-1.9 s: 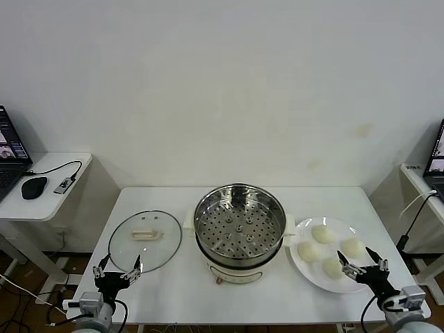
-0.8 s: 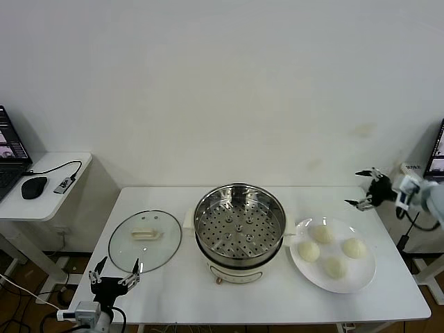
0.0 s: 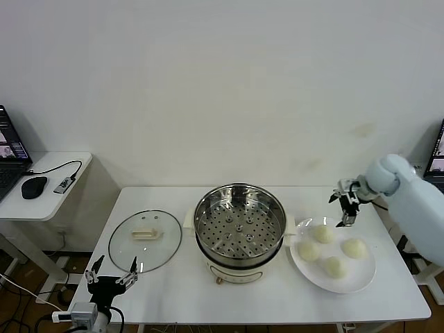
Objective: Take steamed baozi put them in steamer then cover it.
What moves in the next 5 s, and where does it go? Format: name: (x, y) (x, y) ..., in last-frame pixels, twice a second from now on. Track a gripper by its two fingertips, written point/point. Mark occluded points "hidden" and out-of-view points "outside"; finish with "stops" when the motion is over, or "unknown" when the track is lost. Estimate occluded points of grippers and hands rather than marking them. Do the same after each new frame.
white baozi: (323, 234) (323, 234) (323, 233) (323, 232) (323, 231) (321, 205) (293, 179) (264, 173) (249, 179) (242, 189) (237, 197)
robot's right gripper: (331, 209)/(337, 232) (326, 222)/(331, 244) (324, 224)/(328, 246) (323, 226)/(326, 244) (326, 224)/(329, 239) (321, 195)/(324, 211) (287, 169)/(293, 185) (253, 169)/(266, 183) (240, 179)/(258, 186) (233, 191)/(252, 194) (229, 199)/(247, 202)

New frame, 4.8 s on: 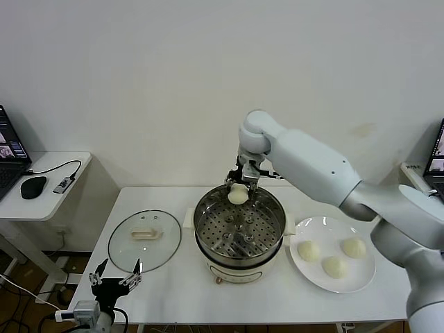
white baozi: (238, 195) (236, 199) (235, 203) stops
robot's left gripper: (108, 260)/(139, 261) (109, 262)/(140, 262) (109, 263)/(140, 263) (111, 262)/(142, 263) (113, 263)/(144, 264) (115, 263)/(147, 265) (116, 264)/(147, 266) (116, 268)/(146, 270) (117, 270)/(147, 272) stops
robot's right gripper: (230, 196)/(248, 199) (229, 203)/(247, 207) (227, 206)/(246, 210) (224, 197)/(248, 207) (264, 179)/(281, 202) (312, 193)/(321, 220) (319, 219)/(325, 244) (310, 231)/(313, 255) (309, 240)/(313, 263) stops

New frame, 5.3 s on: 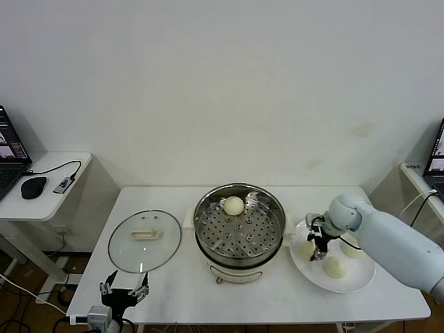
white baozi: (309, 250) (312, 235) (304, 209) (269, 195) (234, 204) (226, 212) (219, 221) (212, 228) stops
robot's left gripper: (118, 272)/(148, 274) (119, 268)/(149, 270) (116, 260)/(146, 263) (113, 256)/(145, 259) (113, 254)/(144, 256) (114, 255)/(145, 257) (116, 256)/(147, 258) (117, 256)/(148, 258) (120, 257)/(150, 259) (121, 259)/(151, 261) (121, 262)/(151, 264)
robot's right gripper: (311, 244)/(314, 261) (318, 231)/(320, 248) (307, 198)/(310, 216) (265, 189)/(268, 208) (232, 203)/(234, 221) (222, 217)/(223, 234) (217, 221)/(218, 237) (216, 215)/(217, 238) (248, 196)/(252, 221) (313, 201)/(317, 226) (336, 229)/(341, 254)

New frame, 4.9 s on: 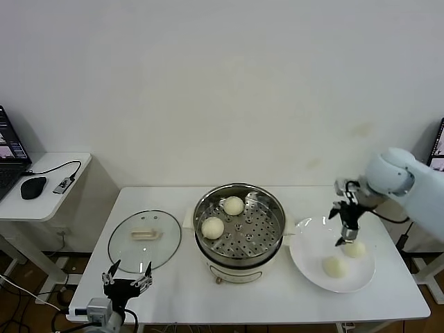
white baozi: (335, 267) (335, 267) (335, 267) (335, 267) (336, 266) (336, 255) (323, 219) (280, 198) (260, 210) (245, 228) (240, 239)
robot's left gripper: (121, 261)/(151, 264) (122, 265)/(151, 267) (121, 269)/(151, 271) (121, 271)/(150, 273) (122, 271)/(151, 273) (123, 269)/(152, 271) (120, 263)/(149, 266) (112, 261)/(143, 263) (114, 261)/(145, 262) stops
robot's right gripper: (334, 224)/(339, 249) (341, 245)/(347, 270) (340, 254)/(346, 279) (335, 256)/(341, 281) (335, 259)/(341, 279) (340, 253)/(345, 271) (322, 211)/(327, 228) (275, 193)/(289, 209) (252, 209)/(272, 217) (237, 229)/(258, 232) (232, 245)/(252, 246)

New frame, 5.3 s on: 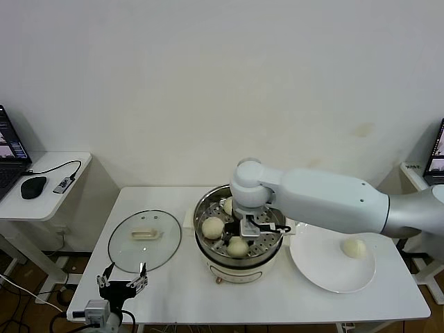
white baozi: (354, 248) (354, 248) (354, 248) (354, 248) (354, 248) (354, 248) (354, 248) (354, 248) (355, 243) (347, 222) (315, 207)
robot's left gripper: (115, 264)/(146, 265) (116, 264)/(146, 264) (119, 262)/(149, 264) (121, 267)/(151, 269) (121, 272)/(150, 273) (121, 273)/(150, 274) (121, 275)/(150, 276) (121, 275)/(150, 276) (122, 275)/(151, 276) (123, 269)/(152, 270) (116, 263)/(146, 265)
robot's right gripper: (229, 249)/(250, 249) (223, 233)/(252, 239) (266, 191)/(286, 212) (327, 191)/(335, 216) (344, 214)/(350, 237) (353, 233)/(359, 256) (353, 237)/(359, 260) (351, 237)/(357, 260) (353, 241)/(356, 253) (352, 224)/(355, 234) (310, 193)/(313, 204)

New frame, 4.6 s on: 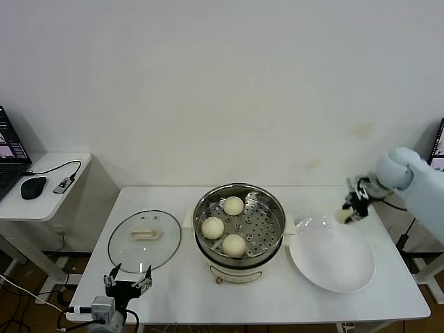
white baozi: (345, 216) (304, 204) (275, 203) (266, 213) (263, 220) stops
robot's left gripper: (122, 266)/(151, 268) (114, 261)/(144, 263) (114, 259)/(145, 260) (114, 259)/(144, 260) (116, 261)/(146, 262) (117, 260)/(146, 262) (119, 258)/(149, 259) (125, 255)/(154, 256) (121, 251)/(151, 252) (113, 233)/(141, 241) (122, 220)/(136, 234)
robot's right gripper: (345, 214)/(347, 225) (299, 194)/(302, 205) (273, 201)/(275, 212) (264, 211)/(266, 222) (263, 219)/(265, 230) (264, 211)/(266, 234) (274, 189)/(273, 215) (298, 148)/(283, 173) (339, 153)/(312, 164) (366, 209)/(338, 210) (378, 228)/(349, 227)

